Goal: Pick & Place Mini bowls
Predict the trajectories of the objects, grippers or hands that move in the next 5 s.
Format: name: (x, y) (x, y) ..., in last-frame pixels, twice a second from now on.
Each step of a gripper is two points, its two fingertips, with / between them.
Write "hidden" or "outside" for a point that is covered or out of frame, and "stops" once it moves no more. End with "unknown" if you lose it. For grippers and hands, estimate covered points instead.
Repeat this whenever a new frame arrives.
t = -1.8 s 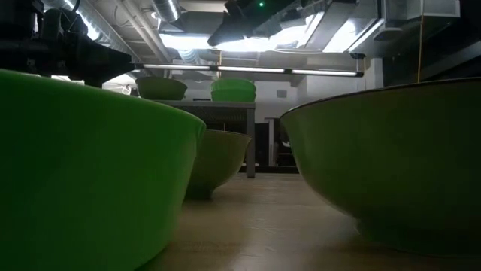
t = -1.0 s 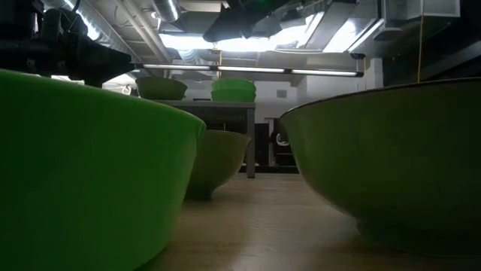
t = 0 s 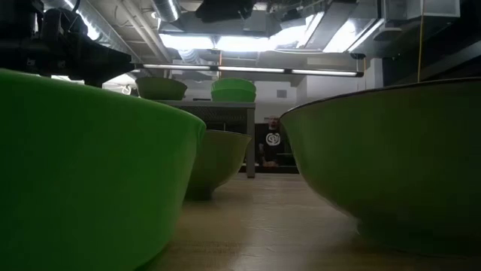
olive green ceramic bowl: (430, 164) (430, 164) (430, 164) (430, 164) (430, 164) (431, 164) (432, 163) (433, 162) (416, 164) (373, 159) (363, 160)
robot's right gripper: (195, 17)/(203, 22) outside/(198, 9) outside/(199, 7) outside/(271, 31) (347, 58)/(373, 96) (384, 117)/(400, 132) (402, 146)/(409, 149) (403, 146)/(404, 147) (400, 137)/(400, 137) (354, 120)/(354, 120) (345, 138)/(347, 139)

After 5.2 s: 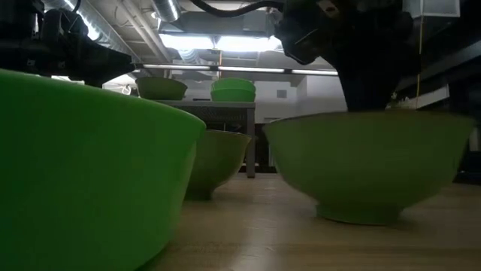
olive green ceramic bowl: (367, 164) (367, 164) (367, 164) (350, 144) (328, 118) (307, 93) (221, 44) (218, 42) (217, 44) (223, 56) (225, 67)
robot's right gripper: (350, 138)/(355, 139) (330, 67)/(350, 90) (398, 118)/(368, 139) (407, 194)/(381, 190) (342, 136)/(342, 137) (274, 81)/(275, 82) (207, 32)/(208, 33) (206, 26)/(206, 26) (214, 42)/(215, 42) (224, 53)/(224, 53) (225, 65)/(225, 65)

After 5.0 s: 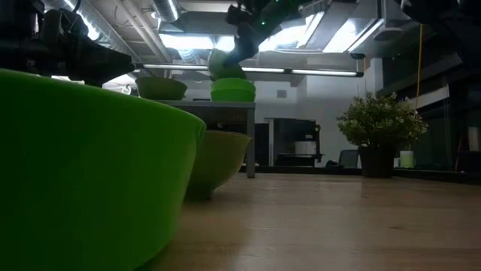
olive green ceramic bowl: (225, 67) (221, 65) (194, 60) (167, 55) (168, 63) (168, 71) (168, 80) stops
robot's right gripper: (225, 65)/(225, 65) (218, 60)/(218, 60) (190, 47)/(190, 47) (171, 59)/(171, 59) (172, 68)/(172, 67) (174, 73)/(174, 72) (174, 74)/(174, 72) (173, 74)/(173, 71) (171, 71)/(173, 72) (169, 69)/(174, 73) (167, 65)/(172, 69)

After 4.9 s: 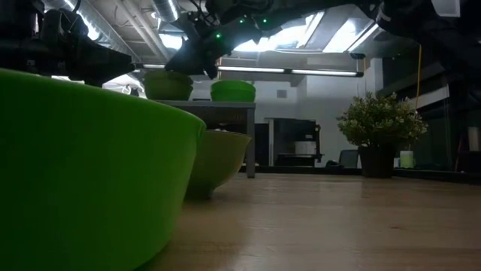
bright green plastic bowl: (64, 173) (64, 173) (64, 173) (64, 173) (64, 173) (64, 173) (64, 173) (66, 173) (75, 171) (90, 159) hidden
robot's right gripper: (168, 68)/(173, 73) (165, 43)/(170, 49) (137, 6)/(143, 16) outside outside outside/(112, 15) outside outside outside/(26, 218) outside outside

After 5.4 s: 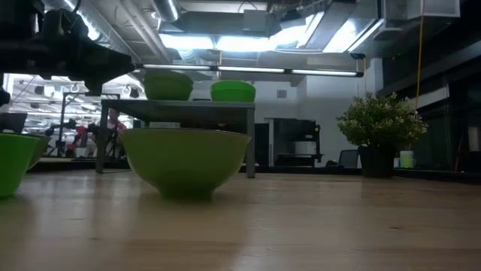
bright green plastic bowl: hidden hidden hidden hidden hidden (234, 40) (237, 58) (237, 72) (235, 80) (233, 87) (233, 89)
robot's right gripper: outside outside outside outside (200, 9)/(200, 9) (230, 42)/(230, 42) (234, 56)/(234, 56) (230, 76)/(231, 76) (224, 80)/(225, 81) (222, 74)/(225, 76) (226, 79)/(226, 80)

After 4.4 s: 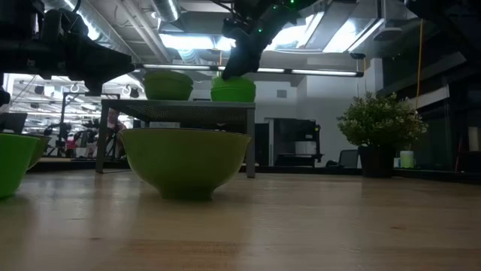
robot's right gripper: (223, 78)/(226, 80) (225, 74)/(225, 75) (219, 67)/(219, 67) (204, 42)/(205, 44) (205, 43)/(207, 45) (195, 27)/(197, 30) (181, 26)/(183, 31) (191, 57)/(204, 81) (220, 150)/(220, 146) (220, 160)/(216, 150) (187, 162)/(186, 161)

